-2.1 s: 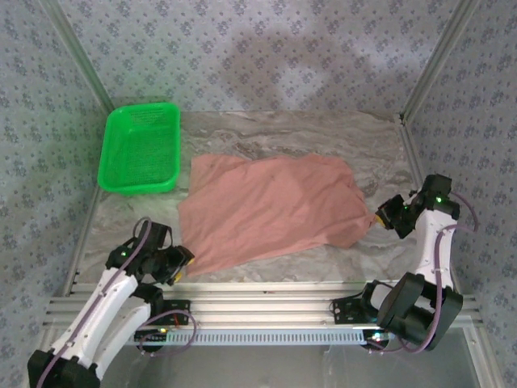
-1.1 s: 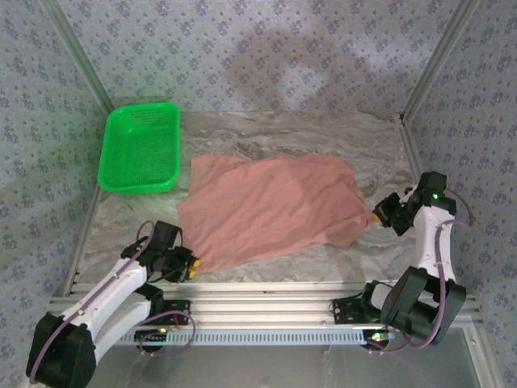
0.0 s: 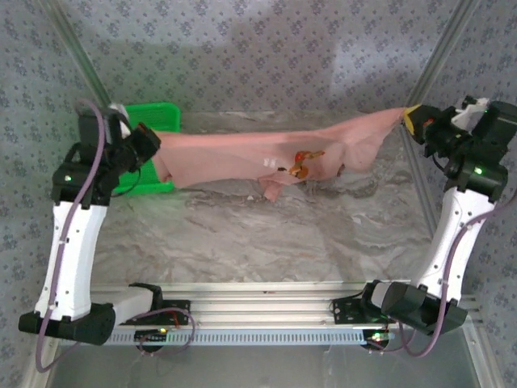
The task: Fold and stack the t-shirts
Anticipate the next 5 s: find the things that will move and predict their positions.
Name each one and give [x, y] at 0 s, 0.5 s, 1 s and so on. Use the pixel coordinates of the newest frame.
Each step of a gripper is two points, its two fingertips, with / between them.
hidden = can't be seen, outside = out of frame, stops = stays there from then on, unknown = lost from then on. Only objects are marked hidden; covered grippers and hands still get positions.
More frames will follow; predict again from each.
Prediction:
pink t-shirt: [275, 155] [287, 137] [299, 117] [275, 65] [239, 132] [240, 135] [240, 137] [239, 139] [236, 150] [249, 168] [248, 169]
robot's left gripper: [154, 138]/[154, 138] [146, 41]/[146, 41] [181, 32]/[181, 32] [155, 17]/[155, 17] [207, 94]/[207, 94] [194, 123]/[194, 123] [205, 141]/[205, 141] [205, 165]/[205, 165] [194, 172]/[194, 172] [202, 192]/[202, 192] [203, 194]/[203, 194]
robot's right gripper: [406, 112]/[406, 113] [455, 57]/[455, 58] [441, 35]/[441, 36] [457, 21]/[457, 22] [404, 129]/[405, 130] [299, 178]/[307, 187] [258, 150]/[259, 152] [247, 148]/[248, 149] [268, 172]/[269, 172] [299, 169]/[310, 174] [305, 197]/[318, 203]

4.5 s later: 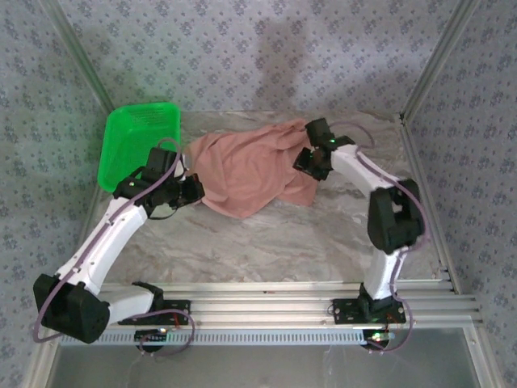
pink t-shirt: [249, 168] [248, 169] [247, 169] [246, 169] [263, 151] [278, 149] [290, 112] [284, 132] [274, 180] [269, 196] [269, 192]
robot's left gripper: [202, 192]/[202, 192] [203, 194]/[203, 194] [200, 195]/[200, 195] [192, 193]/[192, 193] [165, 97]/[165, 97] [190, 45]/[190, 45] [172, 22]/[172, 22] [175, 86]/[175, 86] [171, 221]/[171, 221] [170, 226]/[170, 226] [170, 208]/[170, 208]
robot's right gripper: [300, 168]/[310, 174] [305, 197]/[318, 203] [305, 202]/[315, 205] [316, 194]/[317, 194] [412, 121]/[412, 121] [396, 74]/[397, 75] [433, 34]/[433, 34] [409, 117]/[409, 118] [366, 229]/[366, 229] [364, 234]/[364, 235] [354, 194]/[355, 194]

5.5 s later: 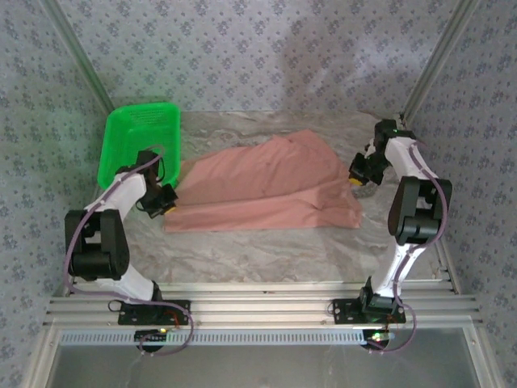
robot's left gripper: [170, 209]/[170, 209] [165, 203]/[179, 193] [195, 200]/[208, 191] [213, 202]/[225, 193] [210, 202]/[223, 194] [206, 208]/[218, 200] [203, 211]/[216, 202] [203, 212]/[216, 204] [204, 217]/[218, 208] [194, 230]/[206, 218] [191, 221]/[201, 208]
robot's right gripper: [352, 181]/[352, 181] [344, 170]/[358, 178] [324, 196]/[330, 202] [312, 200]/[317, 207] [310, 202]/[317, 211] [312, 188]/[316, 192] [308, 170]/[311, 173] [315, 164]/[323, 172] [338, 213]/[347, 221] [360, 228]/[370, 238] [348, 206]/[361, 218]

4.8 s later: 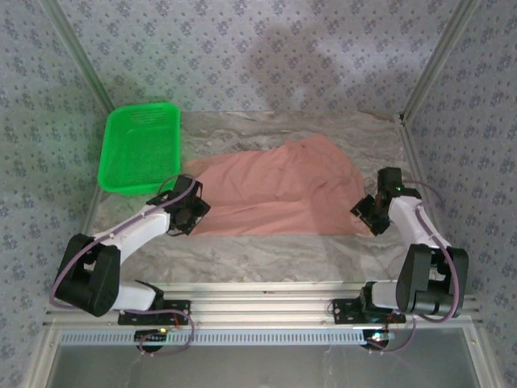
pink t-shirt: [276, 192] [276, 192] [276, 192] [276, 192] [276, 192] [276, 192] [275, 192] [275, 192] [277, 196] [273, 203] [268, 211]
robot's left gripper: [192, 223]/[203, 210] [193, 220]/[202, 206] [195, 209]/[204, 196] [192, 212]/[200, 198] [195, 202]/[202, 188] [202, 193]/[202, 192] [191, 198]/[191, 198] [194, 195]/[205, 179] [200, 218]/[210, 210] [188, 241]/[198, 232] [200, 202]/[216, 189]
robot's right gripper: [355, 215]/[367, 227] [342, 203]/[356, 215] [338, 202]/[352, 214] [336, 202]/[349, 213] [334, 203]/[348, 214] [333, 204]/[347, 214] [333, 203]/[346, 214] [326, 189]/[339, 198] [320, 206]/[333, 214] [326, 231]/[340, 238] [326, 169]/[342, 178]

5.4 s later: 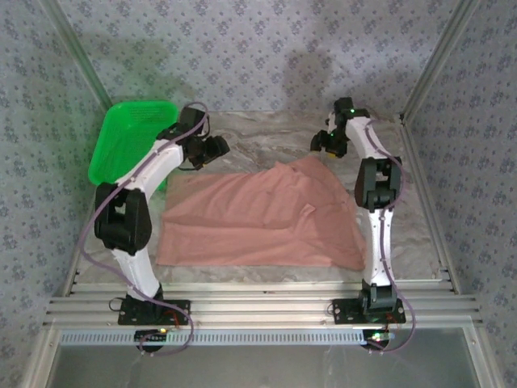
robot's left gripper: [209, 161]/[225, 151] [195, 174]/[211, 165] [185, 189]/[201, 180] [183, 196]/[199, 186] [181, 209]/[197, 198] [182, 207]/[198, 196] [176, 191]/[197, 179] [167, 188]/[189, 176] [173, 184]/[194, 173] [175, 185]/[195, 174] [176, 187]/[196, 176]
robot's right gripper: [314, 151]/[328, 155] [305, 155]/[319, 158] [312, 158]/[313, 159] [309, 160]/[310, 160] [300, 218]/[300, 217] [310, 192]/[322, 196] [307, 196]/[316, 200] [310, 194]/[312, 195] [321, 189]/[324, 190] [318, 189]/[324, 192] [316, 188]/[321, 191]

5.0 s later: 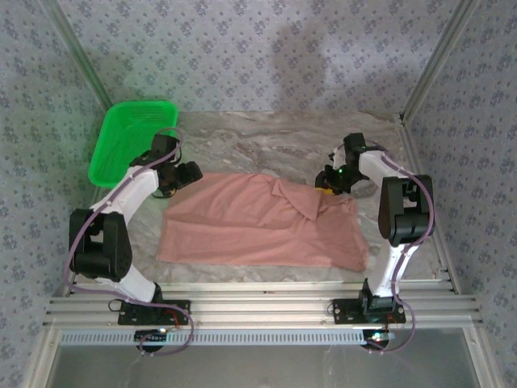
robot's left gripper: [176, 187]/[196, 176] [176, 189]/[196, 178] [175, 191]/[195, 180] [177, 186]/[196, 175] [179, 185]/[198, 174] [180, 192]/[199, 181] [180, 194]/[199, 183] [180, 190]/[199, 179] [180, 175]/[197, 168] stops
robot's right gripper: [316, 188]/[321, 191] [312, 189]/[318, 192] [313, 192]/[314, 192] [326, 184]/[327, 184] [323, 198]/[324, 198] [314, 201]/[319, 202] [312, 199]/[319, 201] [317, 196]/[318, 196] [328, 194]/[329, 194] [329, 196]/[330, 196] [331, 198]/[332, 198]

